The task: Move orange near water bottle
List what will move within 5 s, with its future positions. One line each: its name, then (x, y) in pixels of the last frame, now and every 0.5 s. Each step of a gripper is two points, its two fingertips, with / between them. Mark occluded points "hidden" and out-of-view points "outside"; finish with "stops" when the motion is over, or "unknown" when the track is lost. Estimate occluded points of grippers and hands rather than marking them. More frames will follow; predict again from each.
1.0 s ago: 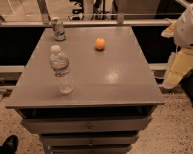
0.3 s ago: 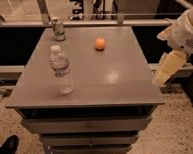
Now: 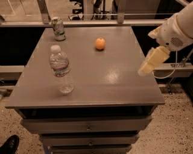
orange: (100, 44) (100, 44) (100, 44) (100, 44) (100, 44) (101, 44) (103, 42) (105, 43) (107, 44) (99, 54) (91, 64)
robot gripper: (141, 74)/(149, 35) (118, 57)/(132, 28) (107, 52)/(122, 27) (97, 50)/(113, 30) (90, 51)/(106, 33) (93, 50)/(98, 41) (98, 46)/(100, 40) (100, 48)/(102, 40) (102, 51)/(104, 40) (95, 62)/(95, 49) (87, 72)/(86, 59)

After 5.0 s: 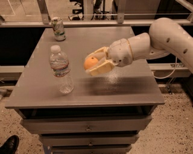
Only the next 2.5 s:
orange: (91, 64) (85, 69) (81, 75) (80, 79) (78, 81) (78, 82)
robot gripper: (87, 72)/(86, 59) (81, 78)/(81, 64) (77, 84)/(77, 69) (76, 87)/(75, 74) (74, 89)/(74, 76) (79, 97)/(77, 68)

